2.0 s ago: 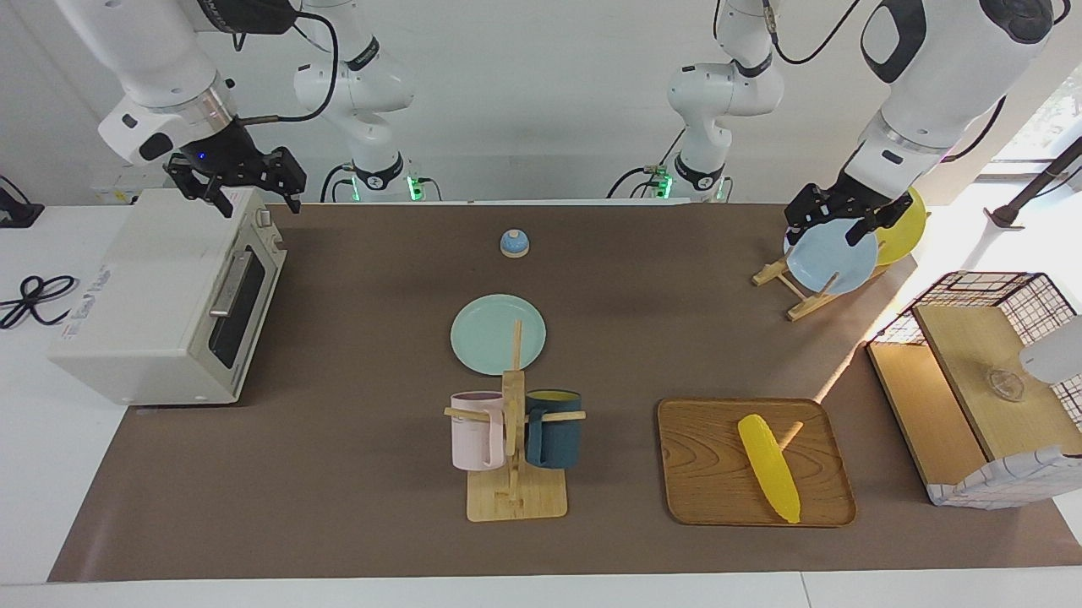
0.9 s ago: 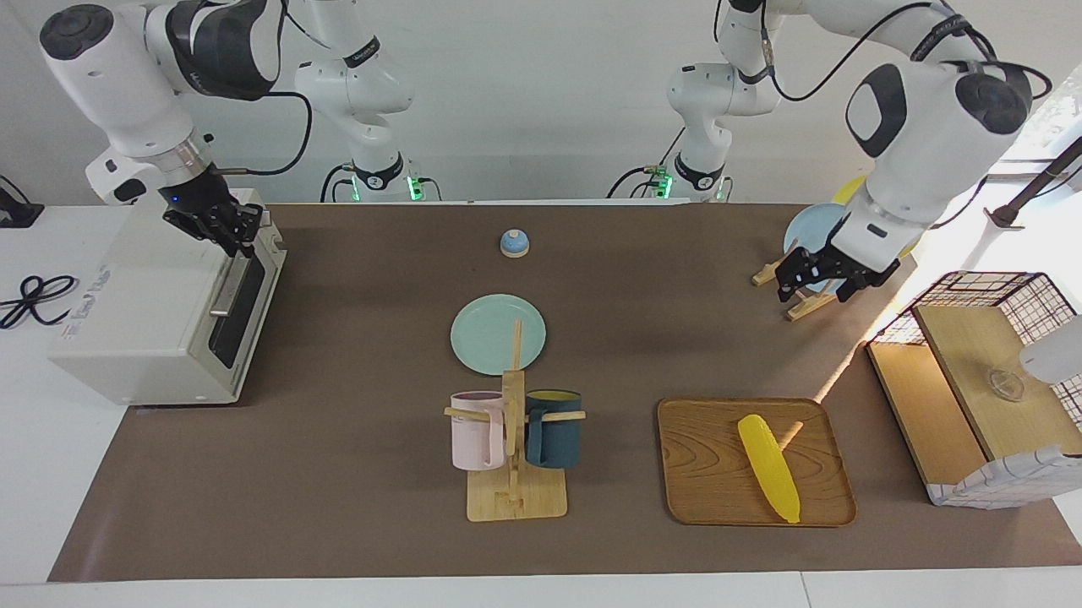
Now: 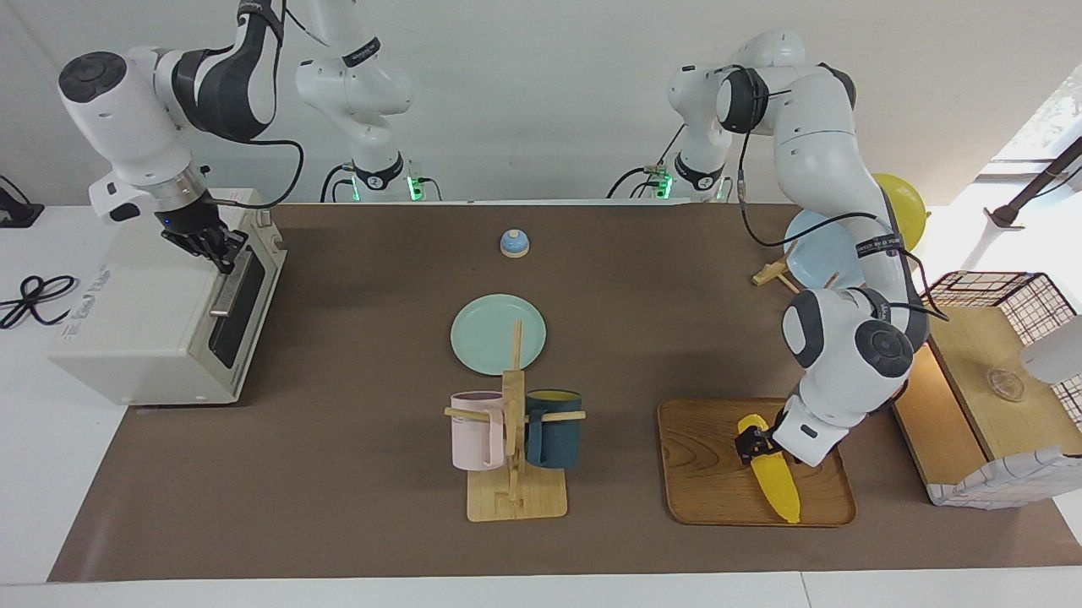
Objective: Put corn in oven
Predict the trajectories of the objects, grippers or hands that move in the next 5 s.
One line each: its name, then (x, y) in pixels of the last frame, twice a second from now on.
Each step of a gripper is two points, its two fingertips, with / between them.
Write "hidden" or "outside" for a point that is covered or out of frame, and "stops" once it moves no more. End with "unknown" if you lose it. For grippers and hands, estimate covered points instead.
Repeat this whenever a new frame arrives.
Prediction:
yellow corn cob: (769, 468) (767, 460) (705, 372) (570, 325) (506, 324) (499, 331) (497, 333) (497, 333) (497, 333) (493, 332) (441, 327)
light green plate: (499, 334) (499, 334) (499, 334) (499, 334) (499, 334) (499, 334) (499, 334) (499, 334) (499, 334) (495, 334) (451, 329)
toaster oven door: (240, 309) (240, 309) (242, 309) (255, 312) (273, 319) (289, 329) stops
robot's left gripper: (750, 460)/(799, 458) (752, 451)/(781, 452) (683, 356)/(713, 357) (542, 309)/(570, 311) (494, 320)/(519, 322) (490, 325)/(525, 328) (588, 313)/(636, 313) (779, 283)/(833, 282) (801, 241)/(856, 239) (785, 240)/(840, 239) (787, 244)/(841, 243)
robot's right gripper: (227, 270)/(227, 270) (227, 269)/(227, 270) (233, 274)/(234, 274) (272, 282)/(273, 282) (303, 296)/(303, 296) (339, 326)/(340, 326) (355, 338)/(356, 338) (454, 329)/(454, 329) (538, 338)/(554, 340) (539, 343)/(544, 344) (504, 329)/(505, 330)

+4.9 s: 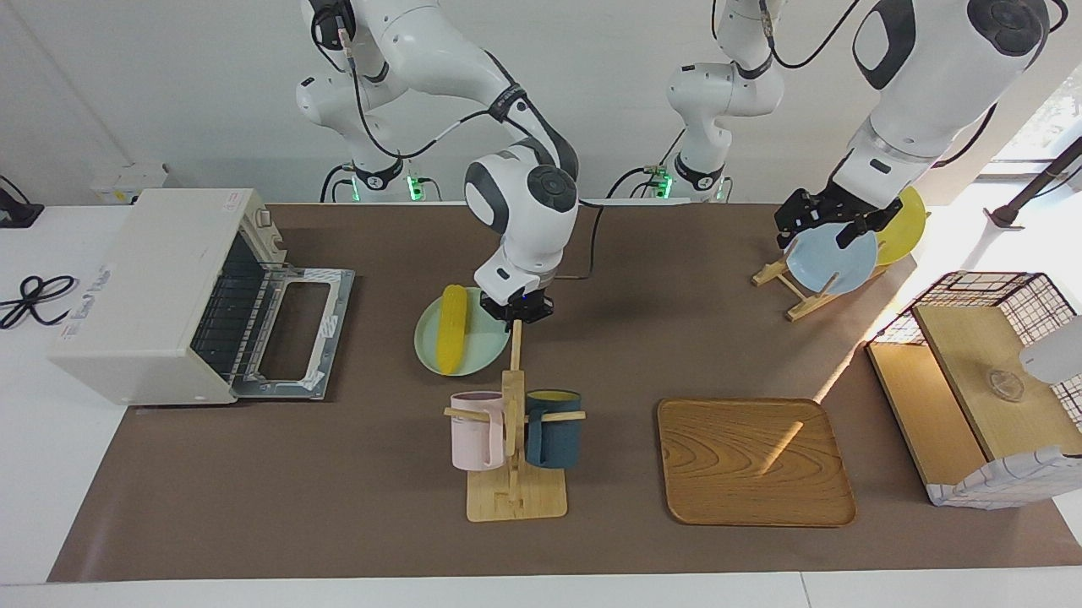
yellow corn cob: (451, 329) (354, 311) (255, 304) (228, 313) (235, 316) (235, 316) (238, 312) (238, 311) (238, 310) (238, 309) hidden
light green plate: (462, 331) (364, 314) (268, 302) (243, 311) (237, 312) (237, 312) (238, 310) (238, 309) (238, 309) (238, 307) hidden
toaster oven door: (296, 333) (296, 333) (296, 333) (296, 333) (296, 333) (296, 333) (296, 333) (296, 333) (295, 331) (282, 323) (246, 311)
robot's right gripper: (510, 331)/(511, 331) (413, 317)/(415, 318) (316, 299)/(318, 300) (289, 308)/(290, 308) (277, 310)/(278, 310) (276, 313)/(284, 313) (328, 327)/(329, 327) (359, 347)/(359, 347) (347, 336)/(348, 336) (325, 315)/(326, 315) (225, 277)/(225, 277)

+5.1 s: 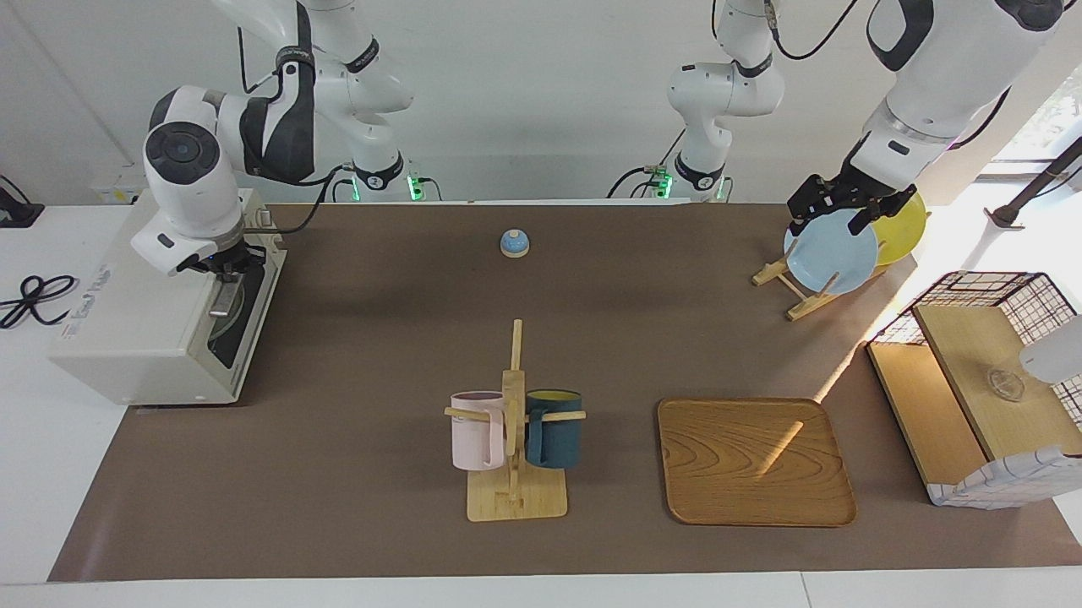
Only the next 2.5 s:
robot's right gripper: (225, 277)/(226, 277) (225, 257)/(240, 257) (212, 215)/(261, 211) (202, 214)/(265, 209) stops

